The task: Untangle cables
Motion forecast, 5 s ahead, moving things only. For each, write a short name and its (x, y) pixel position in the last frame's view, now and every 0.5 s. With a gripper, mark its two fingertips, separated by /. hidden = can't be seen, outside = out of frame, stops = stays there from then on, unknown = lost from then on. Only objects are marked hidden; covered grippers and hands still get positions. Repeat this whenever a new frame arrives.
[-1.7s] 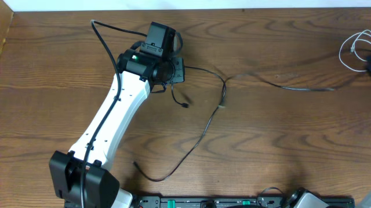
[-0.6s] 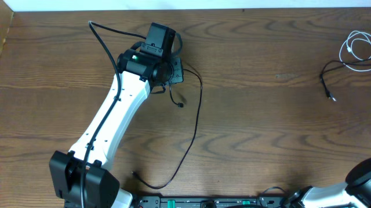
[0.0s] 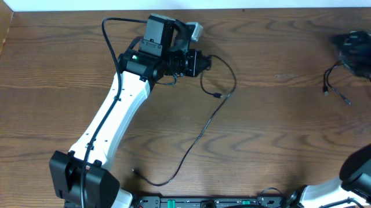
long black cable: (211, 118) (217, 119) (222, 121) (220, 122) (226, 135) (231, 144) stops
short black cable: (339, 78) (345, 75) (350, 73) stops
robot's left gripper: (211, 63)/(212, 63) (218, 67)/(219, 67) (215, 68)/(215, 68) (212, 68)/(213, 68) (212, 72)/(212, 72) (217, 75)/(218, 75) (219, 89)/(220, 89) (222, 93)/(224, 92) (223, 96)/(226, 96) (217, 101)/(219, 100) (221, 103)/(224, 102)
robot's right gripper: (325, 38)/(333, 53) (246, 59)/(254, 60) (215, 64)/(227, 66) (207, 68)/(223, 72) (243, 80)/(261, 83) (254, 75)/(272, 79) (260, 75)/(278, 79) stops

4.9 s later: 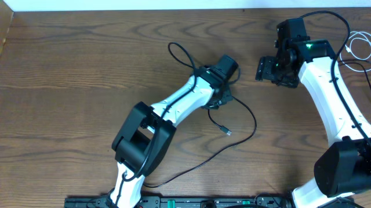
long black cable: (232, 144) (232, 144) (233, 143) (234, 145) (238, 146) (241, 144) (241, 144) (239, 141) (240, 143) stops
robot's left gripper: (220, 102)/(222, 101) (217, 105)/(222, 103) (216, 103)/(223, 100) (218, 96)/(219, 96) (225, 88)/(226, 88) (224, 85)/(225, 85) (222, 84)/(223, 84) (222, 84)/(223, 84) (219, 90)/(220, 90) (221, 91)/(222, 91) (217, 88)/(217, 87)
robot's right gripper: (259, 75)/(279, 80) (258, 76)/(279, 81) (258, 77)/(280, 81) (258, 77)/(280, 81) (246, 73)/(264, 76) (236, 73)/(252, 74) (227, 87)/(242, 86) (240, 90)/(257, 95) (231, 83)/(247, 81) (224, 89)/(240, 90) (235, 97)/(252, 102)

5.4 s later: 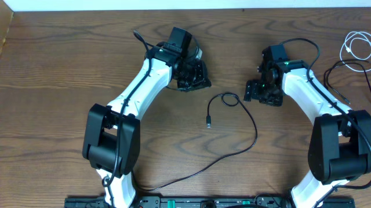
long black cable: (238, 152) (238, 152) (238, 152) (238, 152) (238, 152) (237, 145) (238, 148) (229, 140) (228, 139) (229, 139) (228, 135)
robot's left gripper: (212, 85)/(212, 84) (217, 93)/(227, 90) (219, 100)/(228, 97) (221, 102)/(227, 100) (219, 101)/(225, 99) (218, 98)/(219, 98) (225, 87)/(226, 87) (224, 89)/(225, 89) (227, 90)/(228, 90) (224, 86)/(225, 86) (230, 83)/(231, 83)
robot's right gripper: (245, 98)/(264, 102) (255, 92)/(273, 98) (256, 93)/(275, 99) (255, 93)/(275, 99) (255, 94)/(275, 100) (251, 94)/(268, 98) (238, 82)/(249, 80) (230, 86)/(245, 88) (229, 79)/(243, 83) (229, 86)/(240, 86) (228, 84)/(243, 88)

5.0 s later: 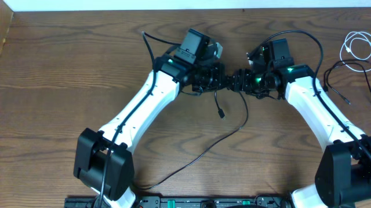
long black cable: (228, 135) (227, 146) (227, 146) (226, 146) (223, 144) (216, 135) (220, 132) (223, 129) (223, 129) (223, 129) (223, 126)
robot's left gripper: (230, 83)/(231, 83) (219, 74)/(220, 73) (209, 76)/(210, 76) (204, 70)/(205, 70) (204, 71)/(205, 71) (209, 83)/(219, 81) (216, 80)/(223, 77) (230, 81)/(236, 77) (226, 85)/(231, 80) (225, 81)/(226, 81) (236, 76)/(237, 76)
robot's right gripper: (228, 84)/(243, 88) (250, 92)/(265, 98) (246, 94)/(260, 97) (244, 114)/(253, 115) (242, 114)/(242, 114) (240, 94)/(240, 94) (241, 93)/(241, 93) (241, 93)/(241, 93) (241, 93)/(241, 93) (241, 94)/(241, 94) (242, 88)/(242, 88)

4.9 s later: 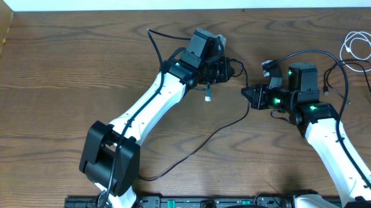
long black cable: (223, 127) (221, 121) (219, 126) (220, 123) (222, 119) (222, 118) (225, 107) (276, 64) (322, 74) (365, 120) (351, 118)
robot's left gripper: (235, 73)/(236, 73) (241, 86)/(241, 86) (248, 91)/(249, 91) (235, 74)/(236, 74) (228, 68)/(228, 68) (229, 69)/(229, 69) (221, 64)/(222, 64) (196, 52)/(203, 49) stops
robot's right gripper: (242, 90)/(242, 90) (243, 83)/(243, 83) (247, 88)/(247, 88) (256, 94)/(260, 95) (253, 80)/(261, 80) (240, 93)/(249, 89) (227, 85)/(227, 85) (279, 43)/(279, 43) outside outside outside

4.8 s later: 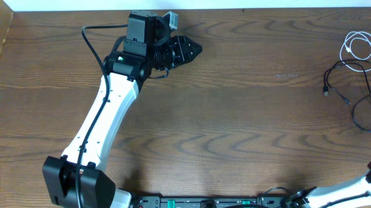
long black cable: (355, 116) (344, 123) (333, 131) (328, 136) stops
robot's left gripper: (193, 52)/(202, 48) (192, 53)/(202, 49) (176, 68)/(200, 58) stops
robot's right gripper: outside outside (347, 36)/outside (321, 53)/(357, 55) (318, 70)/(355, 73) (286, 75)/(326, 59) (272, 94)/(309, 78) (264, 114)/(298, 100) (261, 121)/(293, 110) (260, 123)/(291, 112) (260, 123)/(291, 112)

